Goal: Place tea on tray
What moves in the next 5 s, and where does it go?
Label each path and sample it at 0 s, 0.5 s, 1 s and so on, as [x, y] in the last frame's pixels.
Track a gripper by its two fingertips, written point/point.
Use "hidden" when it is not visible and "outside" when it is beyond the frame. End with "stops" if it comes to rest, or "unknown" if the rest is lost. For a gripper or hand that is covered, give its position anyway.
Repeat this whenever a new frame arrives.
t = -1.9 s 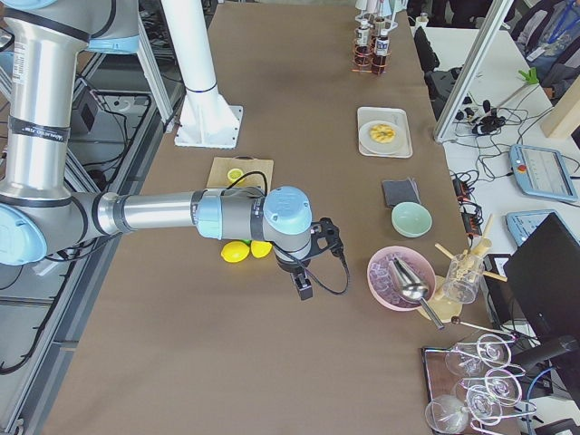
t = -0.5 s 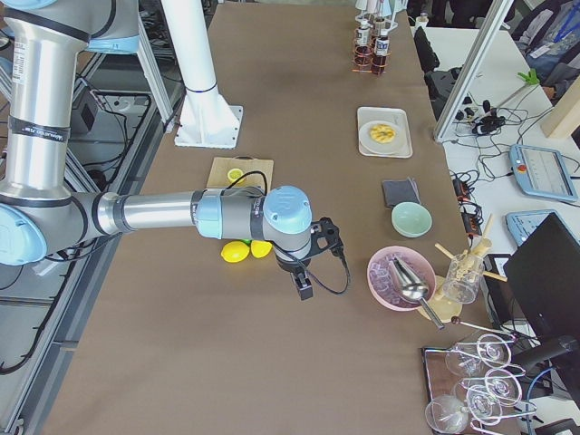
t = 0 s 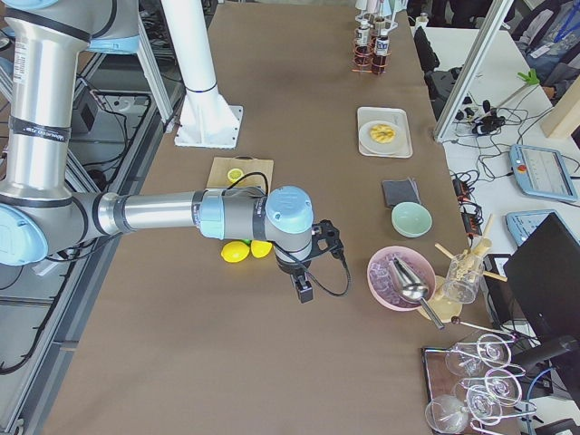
dark tea bottle with white cap: [362, 43] [362, 43] [362, 43] [362, 43] [362, 43] [362, 43] [362, 41] [365, 35] [360, 27] [355, 19] [343, 38]
robot's left gripper: outside outside/[330, 2] [349, 5]/[344, 15] [353, 22]/[350, 29] [355, 25]/[352, 31] [359, 25]/[356, 31] [360, 26]/[358, 31] [363, 20]/[362, 23] outside outside [343, 11]/[343, 12]
robot's right gripper: [290, 265]/[303, 295] [292, 265]/[304, 295] [294, 264]/[306, 294] [293, 264]/[305, 294] [291, 265]/[303, 295] [291, 265]/[302, 295] [291, 265]/[302, 295] [291, 264]/[303, 294] [293, 262]/[305, 292] [294, 258]/[307, 288] [297, 249]/[310, 278]

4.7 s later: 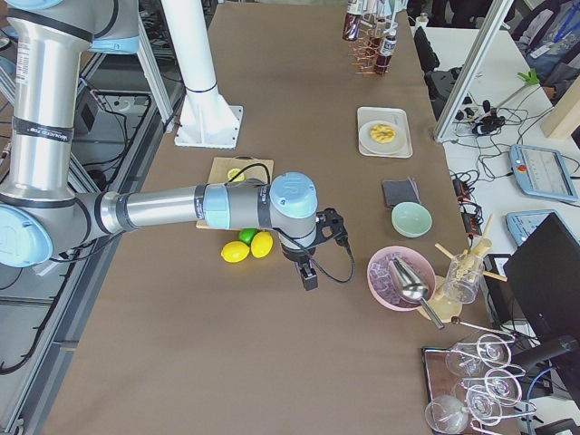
dark tea bottle with white cap: [353, 16] [339, 49] [326, 79] [318, 91] [310, 103] [306, 110] stops
robot's left gripper: outside [337, 26]/[338, 28] [323, 64]/[323, 67] [311, 83]/[311, 87] [305, 88]/[305, 93] [303, 91]/[302, 95] [302, 87]/[301, 95] [314, 64]/[314, 74] [333, 36]/[329, 47] [343, 21]/[337, 31] [344, 20]/[338, 30]
robot's right gripper: [295, 255]/[308, 284] [297, 248]/[310, 277] [296, 249]/[310, 278] [294, 253]/[307, 282] [292, 255]/[305, 285] [290, 257]/[302, 287] [290, 257]/[301, 287] [314, 213]/[322, 242] [326, 140]/[328, 165] [313, 100]/[311, 119] [306, 78]/[304, 94]

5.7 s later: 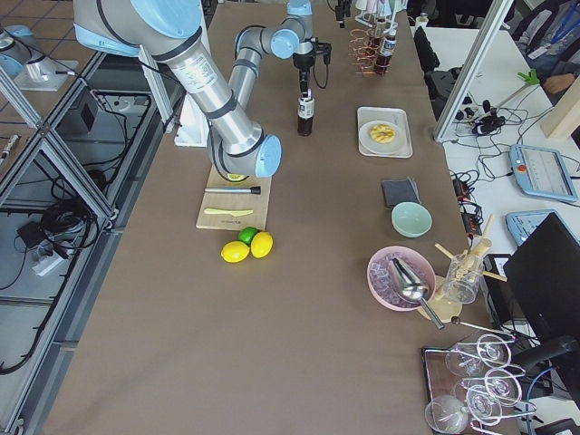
dark tea bottle with white cap: [305, 113] [319, 103] [333, 93] [348, 87] [366, 89] [381, 91] [380, 95] stops
robot's left gripper: [343, 21]/[338, 31] [343, 22]/[337, 32] [341, 21]/[336, 31] [333, 1]/[328, 11] outside outside outside outside outside stops
robot's right gripper: [307, 86]/[306, 97] [306, 89]/[306, 95] [319, 76]/[319, 81] [352, 56]/[353, 61] [381, 58]/[382, 63] [382, 69]/[383, 74] [381, 72]/[382, 77] [381, 68]/[383, 77] [376, 57]/[379, 72] [368, 84]/[373, 102] [360, 146]/[368, 167]

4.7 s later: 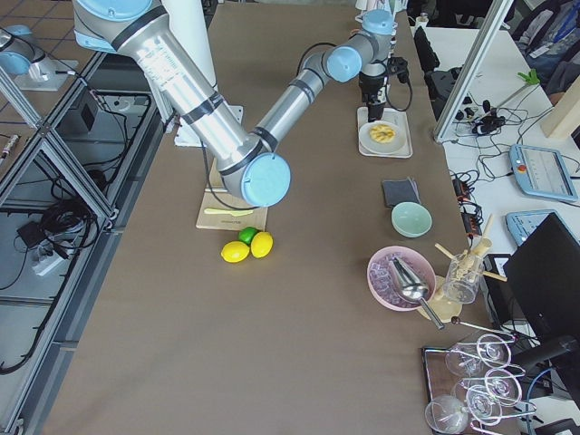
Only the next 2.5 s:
robot's right gripper: [365, 103]/[371, 121] [357, 172]/[367, 195] [345, 246]/[358, 275] [331, 277]/[344, 310] stops

